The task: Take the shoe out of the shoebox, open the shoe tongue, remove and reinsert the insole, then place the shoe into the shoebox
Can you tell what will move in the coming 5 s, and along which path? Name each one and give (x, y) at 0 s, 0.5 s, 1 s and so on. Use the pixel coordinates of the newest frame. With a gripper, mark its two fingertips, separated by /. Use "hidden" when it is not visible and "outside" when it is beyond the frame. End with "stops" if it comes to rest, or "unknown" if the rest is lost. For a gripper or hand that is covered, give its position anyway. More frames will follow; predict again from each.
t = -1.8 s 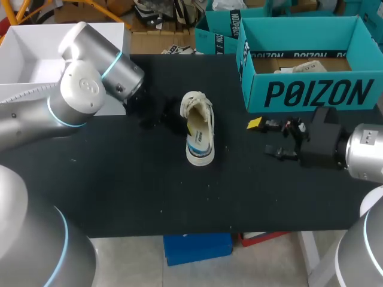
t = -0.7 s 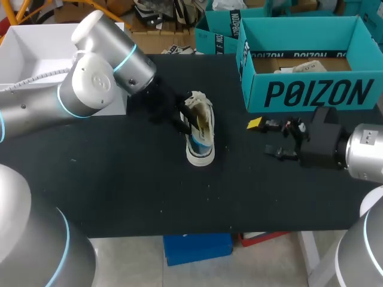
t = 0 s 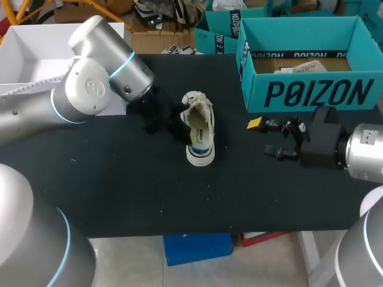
robot's left gripper: (193, 144)/(193, 144) (188, 143)/(188, 143) (195, 148)/(195, 148) (198, 142)/(198, 142) (193, 134)/(193, 134) (195, 140)/(195, 140) (201, 153)/(201, 153) (201, 153)/(201, 153) (200, 138)/(200, 138) (184, 122)/(184, 122) (175, 119)/(175, 119)

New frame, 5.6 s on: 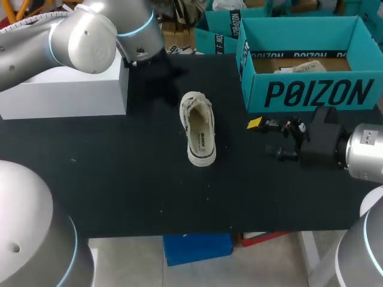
robot's left gripper: (178, 106)/(178, 106) (188, 104)/(188, 104) (196, 110)/(196, 110) (186, 113)/(186, 113) (191, 107)/(191, 107) (200, 118)/(200, 118) (190, 109)/(190, 109) (172, 103)/(172, 103) (149, 108)/(142, 113) (156, 104)/(133, 121) (156, 104)/(133, 121)

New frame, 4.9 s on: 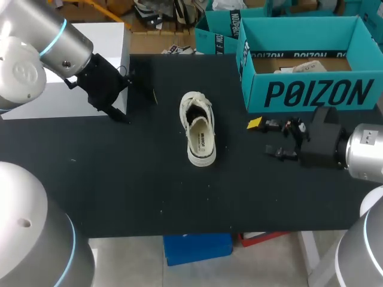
robot's right gripper: (250, 126)/(262, 148) (250, 126)/(262, 148) (249, 123)/(265, 140) (239, 105)/(262, 116) (230, 97)/(259, 99) (222, 95)/(253, 92) (219, 95)/(249, 88) (213, 102)/(238, 96) (209, 108)/(224, 105) (209, 113)/(222, 110) (207, 113)/(220, 111)

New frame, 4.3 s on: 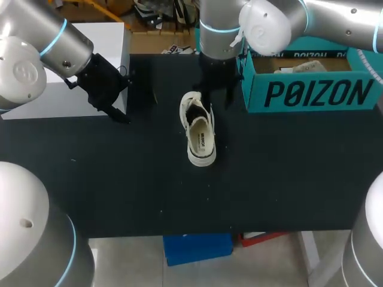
robot's right gripper: (209, 111)/(222, 108) (207, 114)/(221, 112) (209, 109)/(222, 107) (204, 108)/(218, 105) (201, 116)/(214, 114) (207, 119)/(219, 117) (207, 124)/(219, 123) (210, 128)/(214, 128) (211, 128)/(212, 128) (211, 128)/(212, 128) (211, 120)/(211, 120)

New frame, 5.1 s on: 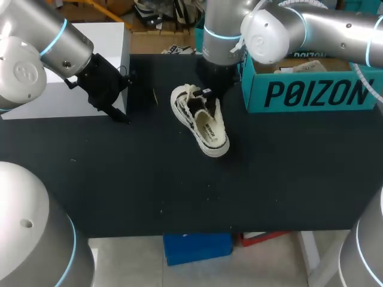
black and white canvas shoe: (200, 120) (211, 95) (220, 80) (224, 77) (230, 70) (259, 54) (294, 49) (311, 48) (317, 44) (328, 39) (331, 29)
white insole with blue underside: (202, 123) (214, 98) (223, 84) (227, 81) (233, 75) (261, 59) (296, 55) (312, 53) (318, 49) (329, 44) (332, 33)
robot's right gripper: (212, 115)/(212, 115) (220, 86)/(220, 85) (232, 65)/(233, 65) (231, 65)/(231, 65) (237, 57)/(237, 57) (266, 41)/(266, 41) (302, 36)/(302, 36) (317, 36)/(317, 36) (318, 33)/(318, 33) (333, 27)/(332, 27) (336, 16)/(335, 16)

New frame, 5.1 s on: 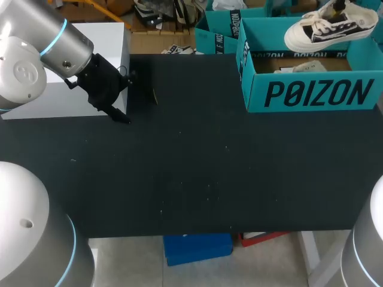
black and white canvas shoe: (331, 27) (324, 21) (321, 22) (318, 24) (312, 27) (306, 33) (300, 42) (299, 49) (297, 56) stops
white insole with blue underside: (332, 30) (325, 25) (323, 26) (319, 28) (313, 31) (307, 37) (302, 47) (300, 53) (299, 60) stops
robot's right gripper: (334, 15)/(334, 15) (328, 10)/(328, 10) (323, 13)/(323, 12) (323, 13)/(323, 12) (317, 13)/(317, 12) (308, 23)/(308, 23) (304, 34)/(304, 34) (302, 44)/(302, 44) (300, 50)/(300, 49) (300, 49)/(299, 49) (300, 45)/(300, 45)

